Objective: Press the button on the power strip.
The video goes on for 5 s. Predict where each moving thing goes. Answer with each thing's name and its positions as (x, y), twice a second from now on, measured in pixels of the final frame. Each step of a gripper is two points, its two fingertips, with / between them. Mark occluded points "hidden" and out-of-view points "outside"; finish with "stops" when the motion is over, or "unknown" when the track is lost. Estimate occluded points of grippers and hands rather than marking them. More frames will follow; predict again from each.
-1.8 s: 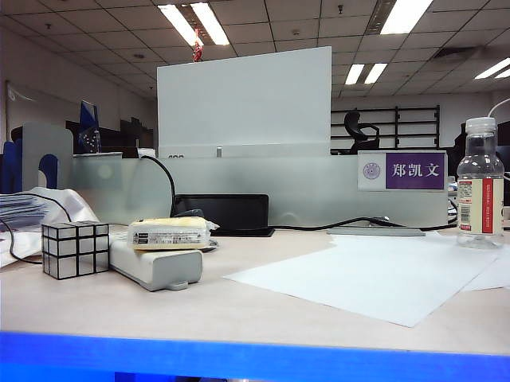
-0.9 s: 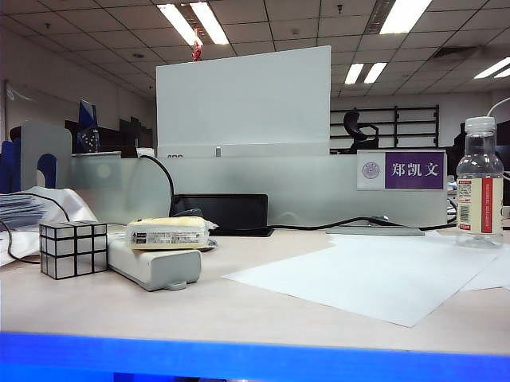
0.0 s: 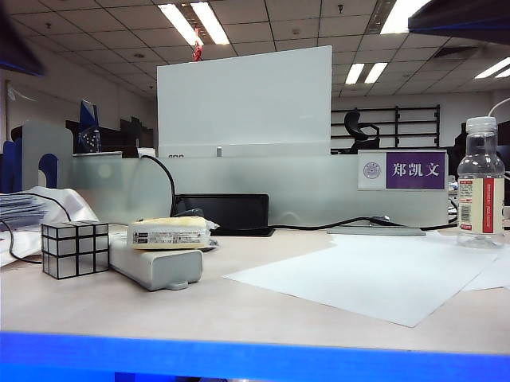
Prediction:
robot's left gripper: (42, 69)/(42, 69) (101, 122)/(101, 122) (111, 188)/(111, 188) (119, 212)/(119, 212) (127, 221)/(127, 221) (124, 225)/(124, 225) (122, 235)/(122, 235) (122, 238)/(122, 238) (124, 248)/(124, 248) (126, 251)/(126, 251) (144, 183)/(144, 183)
robot's right gripper: (406, 26)/(406, 26) (383, 27)/(383, 27) (379, 48)/(379, 48) (363, 42)/(363, 42) stops

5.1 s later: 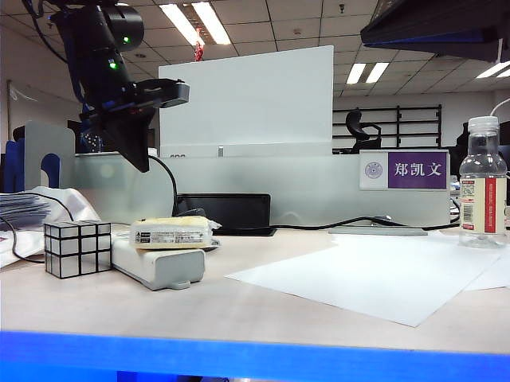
robot's left gripper: (147, 170)/(147, 170) (112, 14)/(112, 14) outside outside outside outside outside outside outside outside outside
robot's right gripper: (361, 39)/(361, 39) outside outside outside (508, 43)/(508, 43) (508, 67)/(508, 67) (508, 77)/(508, 77) (508, 89)/(508, 89) (508, 95)/(508, 95) stops

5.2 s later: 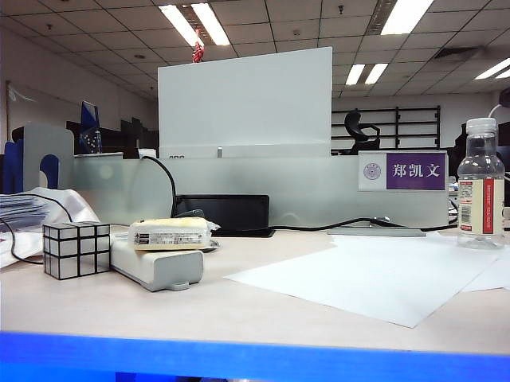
robot's right gripper: (508, 95)/(508, 95) (508, 95)/(508, 95) (508, 95)/(508, 95) (508, 95)/(508, 95) outside outside outside outside outside outside outside

